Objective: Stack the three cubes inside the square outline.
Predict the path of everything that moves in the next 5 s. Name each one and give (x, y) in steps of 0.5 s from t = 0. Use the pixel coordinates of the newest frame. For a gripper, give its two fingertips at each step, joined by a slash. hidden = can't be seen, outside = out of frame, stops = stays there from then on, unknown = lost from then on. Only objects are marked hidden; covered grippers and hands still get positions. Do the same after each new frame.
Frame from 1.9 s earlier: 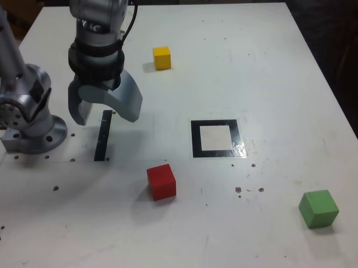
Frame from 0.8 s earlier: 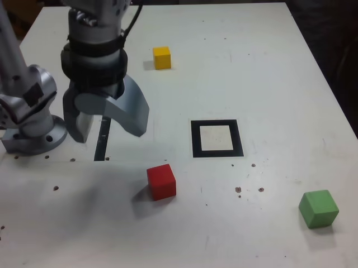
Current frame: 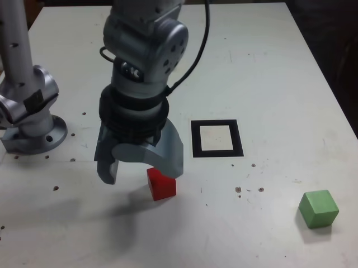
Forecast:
red cube: (162, 182) (162, 182) (161, 182) (160, 183) (160, 182) (164, 167) (191, 134) (205, 124) (212, 128) (213, 134) (212, 137)
gripper: (174, 178)/(115, 170) (182, 187)/(127, 181) (173, 186)/(129, 181) (178, 189)/(142, 185) (172, 186)/(147, 184) (168, 171)/(153, 170) (198, 135)/(184, 133) (207, 126)/(195, 124) (221, 131)/(203, 129) (241, 140)/(197, 135) (221, 85)/(173, 80)

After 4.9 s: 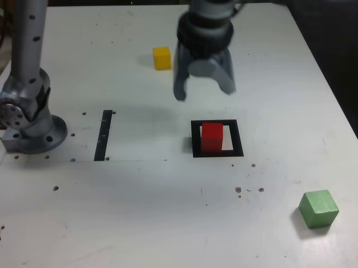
gripper: (234, 99)/(186, 94) (192, 52)/(150, 48) (170, 45)/(134, 42) (180, 59)/(148, 54) (175, 62)/(154, 59) (167, 60)/(159, 59) (173, 52)/(167, 51) (192, 84)/(186, 83) (209, 85)/(167, 76) (194, 49)/(151, 46) (183, 47)/(146, 44)

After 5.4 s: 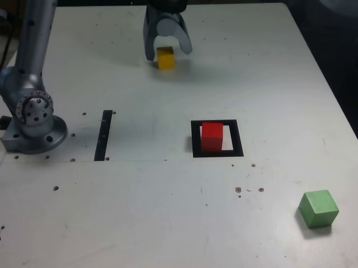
yellow cube: (166, 58) (166, 58) (168, 57) (170, 56) (178, 51) (188, 75) (198, 100) (206, 119) (207, 117) (208, 123) (208, 123)
gripper: (188, 60)/(153, 55) (178, 63)/(155, 59) (178, 62)/(161, 60) (172, 59)/(163, 58) (179, 54)/(171, 54) (206, 77)/(196, 76) (210, 101)/(200, 99) (207, 124)/(197, 121) (216, 123)/(200, 118) (236, 135)/(194, 122) (245, 129)/(195, 115)

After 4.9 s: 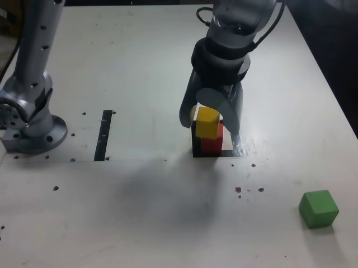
green cube: (319, 209) (319, 209) (319, 209) (319, 209) (319, 209) (319, 209) (320, 209) (311, 205) (273, 163) (216, 85) (203, 71)
gripper: (241, 134)/(192, 119) (265, 111)/(209, 97) (335, 168)/(267, 154) outside/(293, 195) (356, 226)/(296, 214) (338, 221)/(298, 213) (334, 218)/(306, 213) (312, 215)/(304, 214) (269, 165)/(262, 163) (216, 87)/(210, 86) (204, 75)/(197, 74)

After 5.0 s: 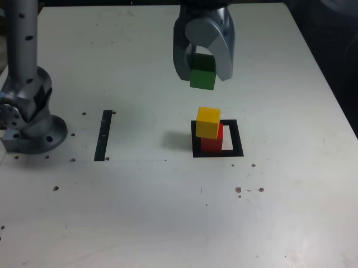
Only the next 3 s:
green cube: (203, 71) (211, 96) (210, 105) (213, 105) stops
gripper: (204, 75)/(197, 74) (212, 99)/(205, 98) (216, 110)/(204, 108) (252, 107)/(199, 101) (235, 88)/(179, 82) (160, 93)/(106, 82) (130, 127)/(80, 116)

